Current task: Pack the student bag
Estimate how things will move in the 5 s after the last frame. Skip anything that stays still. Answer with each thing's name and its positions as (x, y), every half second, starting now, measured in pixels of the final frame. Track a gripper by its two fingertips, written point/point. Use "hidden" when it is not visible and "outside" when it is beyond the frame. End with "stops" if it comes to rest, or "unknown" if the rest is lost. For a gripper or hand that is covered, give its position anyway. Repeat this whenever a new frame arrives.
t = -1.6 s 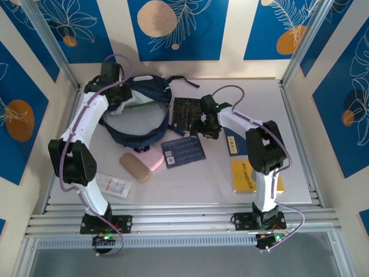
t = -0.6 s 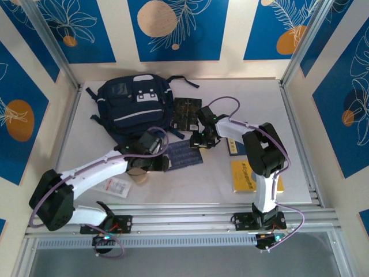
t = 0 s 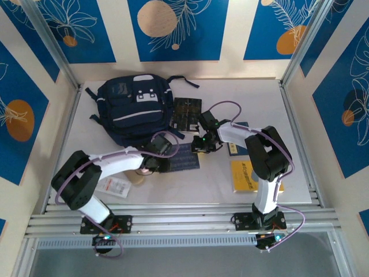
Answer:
navy book with yellow title label: (179, 158) (179, 156) (180, 155) (180, 154) (180, 153) (180, 153) (181, 148) (183, 126) (186, 122) (187, 120) (199, 123)
robot's left gripper: (159, 167)/(166, 167) (160, 166)/(165, 167) (160, 166)/(165, 167) (163, 158)/(175, 162) (178, 157)/(184, 174) (184, 156)/(186, 164) (182, 150)/(183, 151) (178, 126)/(180, 127) (177, 120)/(178, 119) (177, 119)/(177, 118) (157, 119)/(173, 116)
robot's right gripper: (193, 151)/(197, 151) (192, 151)/(194, 151) (191, 153)/(194, 153) (195, 151)/(195, 151) (196, 151)/(196, 151) (195, 149)/(195, 149) (204, 135)/(214, 144) (211, 133)/(219, 139) (197, 132)/(202, 142) (197, 126)/(198, 129) (211, 128)/(212, 128)

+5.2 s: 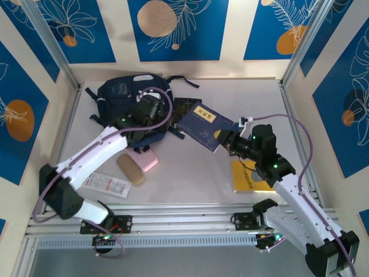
navy backpack: (135, 111) (135, 111) (133, 107) (137, 112) (141, 117) (145, 121) (146, 121) (143, 117) (142, 116) (144, 119) (145, 119)
navy book with yellow title label: (206, 126) (202, 132) (202, 132) (197, 130) (192, 129) (186, 127) (220, 129) (217, 132) (207, 135) (179, 123) (171, 116)
robot's left gripper: (146, 115)/(164, 117) (139, 112)/(153, 122) (143, 118)/(147, 120) (144, 101)/(144, 101) (147, 86)/(147, 86) (152, 89)/(157, 88) (153, 125)/(169, 135) (154, 126)/(160, 131) (157, 113)/(157, 113) (159, 110)/(159, 110) (148, 112)/(164, 117)
robot's right gripper: (216, 134)/(216, 134) (214, 138)/(214, 138) (214, 138)/(215, 139) (214, 138)/(215, 139) (210, 140)/(211, 140) (198, 130)/(199, 131) (229, 133)/(230, 133) (226, 139)/(227, 139) (220, 140)/(221, 140) (189, 127)/(190, 128) (182, 118)/(183, 119)

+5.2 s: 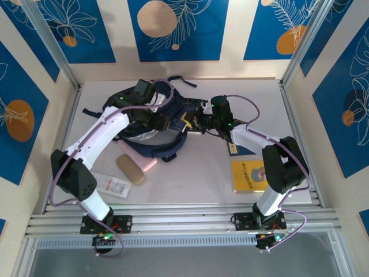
navy backpack: (145, 119) (147, 119) (149, 119) (150, 121) (151, 118) (146, 115) (138, 113) (135, 112) (133, 112) stops
navy book with yellow title label: (171, 115) (171, 115) (171, 115) (157, 112) (146, 109) (143, 109) (137, 106) hidden hidden hidden hidden
black book: (186, 115) (186, 115) (186, 115) (186, 115) (186, 115) (186, 115) (187, 117) (190, 128) (193, 138) (195, 148) (195, 151)
robot's left gripper: (150, 119)/(164, 124) (160, 125)/(160, 125) (150, 98)/(150, 98) (150, 99)/(150, 99) (154, 95)/(154, 95) (140, 91)/(140, 91) (133, 100)/(133, 100) (120, 104)/(132, 103) (137, 99)/(153, 100) (166, 135)/(179, 134) (176, 151)/(187, 150)
robot's right gripper: (182, 118)/(183, 119) (183, 118)/(183, 119) (183, 118)/(183, 119) (169, 115)/(170, 116) (150, 104)/(157, 112) (157, 110)/(168, 115) (190, 112)/(201, 116) (187, 116)/(201, 115) (194, 127)/(207, 124) (199, 158)/(212, 158) (203, 146)/(213, 151)

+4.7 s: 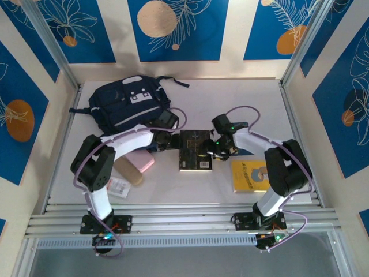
black book: (195, 151) (195, 151) (196, 149) (197, 147) (198, 147) (199, 146) (201, 142) (203, 140) (204, 137) (204, 133) (205, 131)
robot's left gripper: (171, 147)/(184, 146) (179, 150)/(189, 148) (181, 150)/(187, 148) (189, 145)/(194, 143) (189, 146)/(189, 145) (189, 142)/(190, 142) (190, 139)/(191, 138) (182, 145)/(191, 139) (182, 142)/(191, 132) (189, 131)/(193, 119) (189, 125)/(190, 122)
robot's right gripper: (201, 154)/(214, 157) (203, 149)/(211, 154) (203, 150)/(211, 154) (203, 150)/(211, 154) (203, 150)/(211, 154) (208, 141)/(218, 152) (202, 141)/(206, 152) (205, 143)/(206, 144) (207, 139)/(208, 141) (207, 135)/(208, 137) (208, 135)/(208, 137)

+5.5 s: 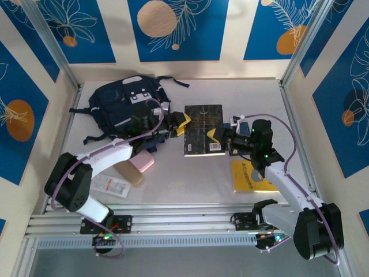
black book: (205, 130) (201, 126) (197, 122) (193, 118) (204, 123) (214, 128) (211, 133) (207, 139) (206, 141) stops
robot's left gripper: (189, 125)/(191, 120) (190, 123)/(190, 123) (184, 118)/(184, 117) (179, 114)/(179, 113) (180, 118)/(180, 118) (168, 122)/(180, 113) (141, 116)/(158, 115) (134, 113)/(148, 112) (149, 116)/(153, 116) (145, 120)/(151, 119) (148, 117)/(148, 117)
robot's right gripper: (208, 134)/(208, 136) (209, 135)/(210, 137) (206, 131)/(208, 145) (203, 130)/(204, 145) (204, 127)/(205, 131) (219, 135)/(220, 137) (218, 143)/(220, 144) (215, 145)/(216, 146) (215, 148)/(217, 149) stops

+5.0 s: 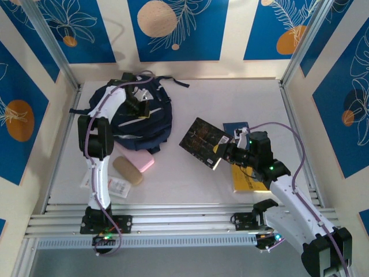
navy backpack: (133, 112) (138, 112) (149, 112) (157, 114) (158, 111) (158, 112) (157, 115) stops
navy book with yellow title label: hidden (140, 108) (150, 110) hidden hidden hidden hidden hidden hidden hidden hidden
black book: (206, 144) (205, 138) (196, 127) (168, 117) (151, 113) (150, 114) (150, 114) hidden hidden hidden hidden
robot's left gripper: (148, 117)/(148, 117) (141, 83)/(141, 83) (152, 79)/(152, 79) (161, 80)/(161, 80) (163, 75)/(163, 75) (161, 74)/(161, 74) (164, 88)/(165, 87) (200, 111)/(210, 110) (213, 133)/(224, 128) (217, 133)/(227, 128) (224, 134)/(231, 129)
robot's right gripper: (215, 148)/(216, 149) (214, 144)/(215, 144) (206, 131)/(207, 133) (180, 120)/(181, 121) (154, 108)/(158, 113) (154, 110)/(170, 117) (204, 121)/(220, 129) (241, 124)/(255, 136) (242, 127)/(255, 140) (237, 127)/(249, 140) (233, 126)/(243, 139)

